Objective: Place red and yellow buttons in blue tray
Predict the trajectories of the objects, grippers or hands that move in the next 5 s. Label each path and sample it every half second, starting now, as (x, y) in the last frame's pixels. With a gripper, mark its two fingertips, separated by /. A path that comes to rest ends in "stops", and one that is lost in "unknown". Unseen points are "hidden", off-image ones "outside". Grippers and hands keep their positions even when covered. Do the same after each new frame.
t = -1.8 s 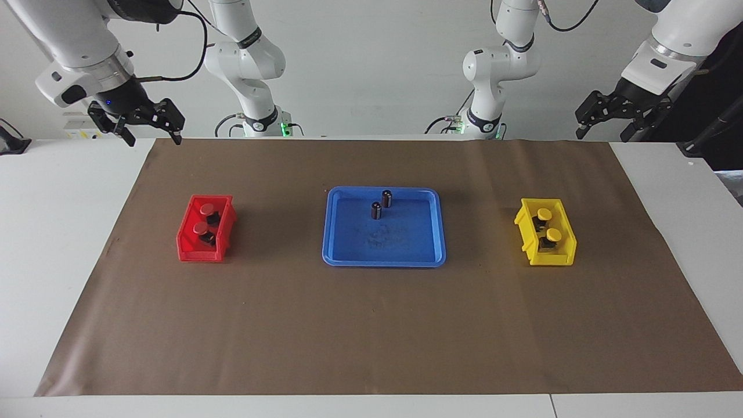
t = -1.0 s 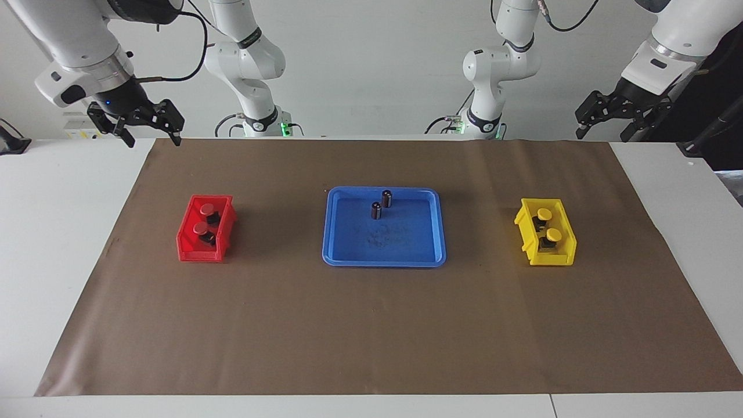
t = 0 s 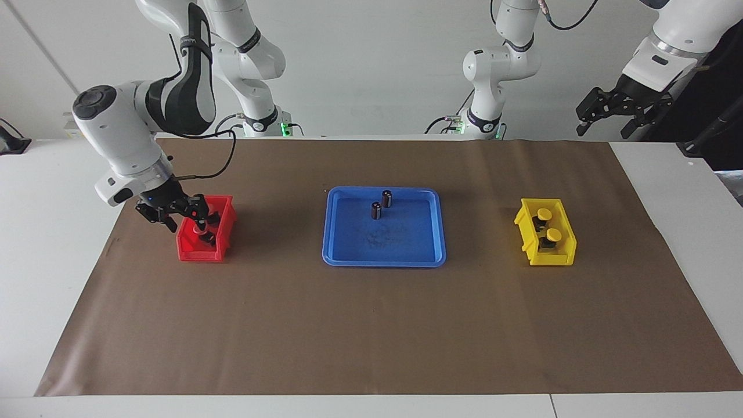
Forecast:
red push button: (204, 232) (204, 232) (204, 232) (204, 232) (204, 232) (203, 229) (208, 220) (311, 227) (372, 234) (378, 237) (377, 237)
yellow push button: (550, 238) (550, 238) (550, 238) (550, 238) (550, 238) (550, 238) (550, 238) (550, 238) (550, 238) (553, 237) (525, 232)
robot's left gripper: (583, 133)/(624, 135) (580, 133)/(620, 135) (577, 133)/(617, 134) (577, 133)/(617, 134) (577, 133)/(617, 134) (576, 133)/(616, 135) (567, 191)/(596, 190) (550, 223)/(573, 222) (545, 234)/(568, 233) (544, 237)/(557, 236) (559, 222)/(573, 222)
robot's right gripper: (176, 230)/(202, 229) (188, 233)/(212, 231) (188, 234)/(212, 230) (191, 232)/(215, 229) (192, 231)/(212, 229) (193, 228)/(208, 226) (185, 213)/(203, 211) (319, 222)/(335, 223) (370, 235)/(384, 236) (357, 233)/(383, 238) (243, 220)/(280, 222)

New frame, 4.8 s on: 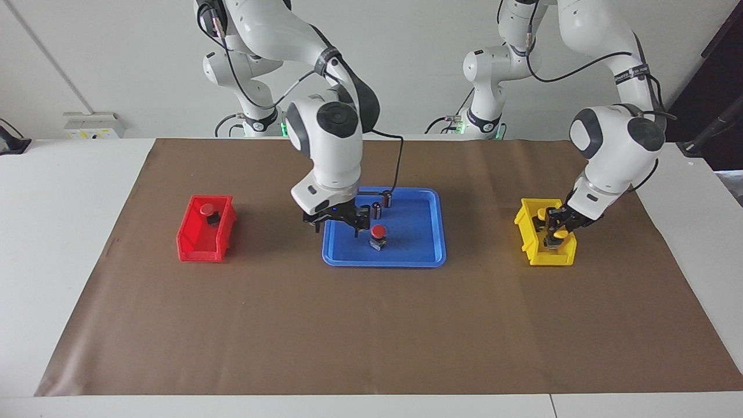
red push button: (210, 214) (210, 214) (210, 214) (210, 214) (210, 214) (210, 213) (209, 212) (236, 213) (337, 233) (345, 235) (345, 235)
yellow push button: (556, 237) (492, 228) (429, 219) (407, 231) (401, 235) stops
robot's left gripper: (551, 234)/(565, 233) (505, 224)/(519, 221) (419, 216)/(433, 213) (395, 230)/(408, 227) (393, 233)/(416, 227) (460, 218)/(492, 213) (558, 168)/(596, 168) (558, 184)/(588, 184) (549, 206)/(572, 205) (535, 214)/(557, 213) (535, 216)/(553, 215)
robot's right gripper: (320, 230)/(355, 235) (196, 200)/(232, 198) (196, 207)/(220, 204) (196, 219)/(218, 216) (199, 217)/(221, 214) (196, 215)/(217, 212) (199, 213)/(213, 211) (237, 213)/(254, 212) (331, 231)/(345, 232) (336, 233)/(350, 233) (296, 224)/(331, 228)

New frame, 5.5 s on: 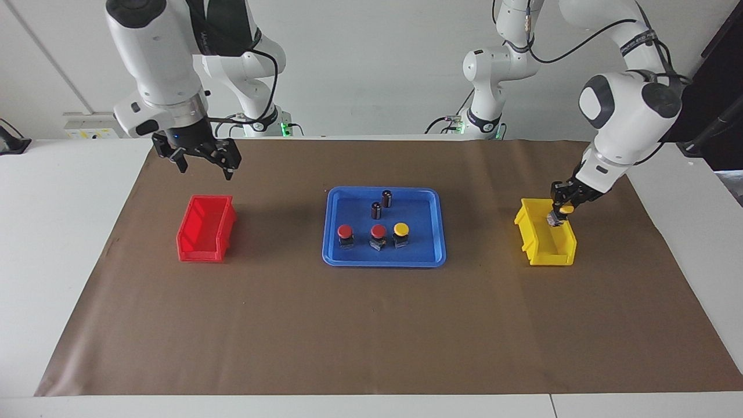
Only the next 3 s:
yellow push button: (561, 215) (467, 214) (440, 223) (427, 229) stops
robot's left gripper: (558, 208)/(572, 207) (466, 209)/(480, 206) (430, 219)/(443, 217) (422, 226)/(435, 224) (417, 227)/(441, 223) (462, 202)/(498, 200) (546, 184)/(584, 184)
robot's right gripper: (184, 169)/(226, 176) (115, 144)/(156, 149) (120, 147)/(161, 150) (122, 149)/(164, 152) (133, 151)/(175, 153) stops

